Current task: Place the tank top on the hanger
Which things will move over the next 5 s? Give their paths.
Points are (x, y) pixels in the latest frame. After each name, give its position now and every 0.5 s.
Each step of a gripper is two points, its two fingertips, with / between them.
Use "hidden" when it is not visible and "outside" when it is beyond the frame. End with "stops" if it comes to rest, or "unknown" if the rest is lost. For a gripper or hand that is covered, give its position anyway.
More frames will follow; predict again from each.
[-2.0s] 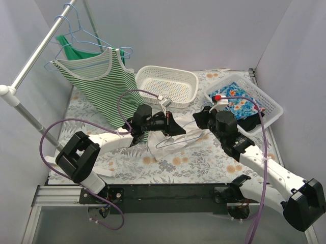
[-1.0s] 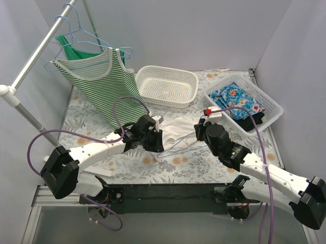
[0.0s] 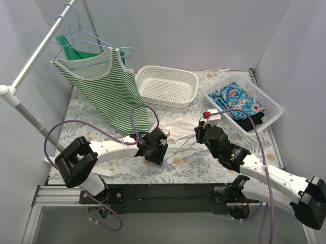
white tank top: (178, 133) (178, 133) (177, 135) (178, 135) (178, 134) (179, 134) (182, 131) (181, 119) (183, 107) (178, 105) (167, 125)
blue wire hanger: (191, 146) (191, 145) (191, 143) (191, 139) (190, 137) (189, 129) (188, 108) (190, 85) (194, 66) (194, 59) (181, 87)
robot's left gripper: (156, 161)/(162, 163) (158, 161)/(159, 161) (155, 148)/(156, 148) (157, 148)/(158, 147) (157, 153)/(157, 153) (162, 148)/(162, 148) (168, 122)/(170, 123) (168, 95)/(174, 102) (150, 77)/(154, 94) (148, 87)/(152, 97) (152, 126)/(151, 139)
robot's right gripper: (196, 127)/(198, 127) (197, 127)/(199, 127) (200, 125)/(201, 125) (201, 122)/(202, 122) (200, 119)/(201, 119) (197, 117)/(199, 117) (192, 85)/(194, 85) (194, 63)/(196, 62) (211, 23)/(213, 23) (199, 53)/(201, 52) (188, 66)/(189, 64)

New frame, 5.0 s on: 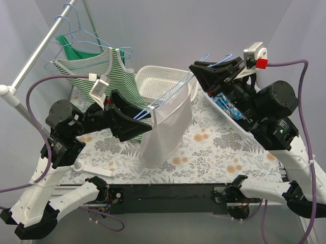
white tank top: (167, 125) (171, 127) (175, 132) (174, 135) (173, 138) (171, 140) (170, 141) (169, 140) (165, 136) (143, 128) (142, 128)
blue wire hanger: (181, 86) (179, 89) (179, 100) (175, 111) (169, 118) (163, 123) (160, 123) (157, 122) (150, 117) (126, 95) (132, 82)
robot's left gripper: (151, 115)/(152, 126) (144, 145)/(139, 161) (143, 144)/(138, 162) (160, 120)/(161, 128) (163, 126)/(164, 130) (170, 134)/(171, 137) (170, 135)/(170, 135) (166, 134)/(166, 134) (161, 127)/(161, 127) (146, 104)/(146, 104) (150, 86)/(150, 85)
robot's right gripper: (191, 64)/(193, 62) (191, 65)/(193, 64) (186, 76)/(188, 75) (170, 95)/(171, 93) (164, 99)/(164, 97) (156, 100)/(157, 98) (155, 100)/(156, 98) (155, 115)/(158, 102) (174, 96)/(185, 87) (165, 118)/(176, 113) (142, 135)/(151, 131)

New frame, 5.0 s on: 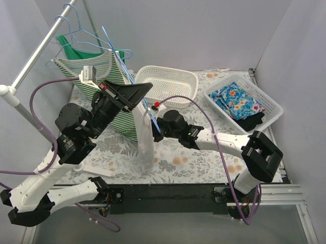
white tank top: (142, 128) (137, 130) (133, 132) (128, 130) (120, 127) (112, 123) (107, 121) (105, 121) (103, 121) (98, 123) (95, 123)
blue wire hanger: (132, 81) (127, 73) (116, 73) (103, 74) (94, 73) (85, 71) (77, 70) (73, 71) (73, 76) (67, 81) (66, 79)
robot's left gripper: (151, 83)/(151, 83) (154, 68)/(154, 67) (141, 71)/(141, 70) (125, 71)/(125, 71) (121, 67)/(122, 66) (108, 60)/(109, 59) (98, 57)/(99, 56) (93, 58)/(93, 57) (94, 68)/(95, 59) (87, 86)/(90, 68) (93, 84)/(105, 71)
robot's right gripper: (138, 138)/(146, 134) (122, 148)/(126, 142) (121, 152)/(125, 145) (139, 146)/(148, 142) (146, 142)/(156, 139) (154, 137)/(164, 134) (157, 137)/(167, 133) (157, 138)/(167, 134) (157, 139)/(167, 134) (157, 138)/(167, 132) (162, 133)/(172, 127)

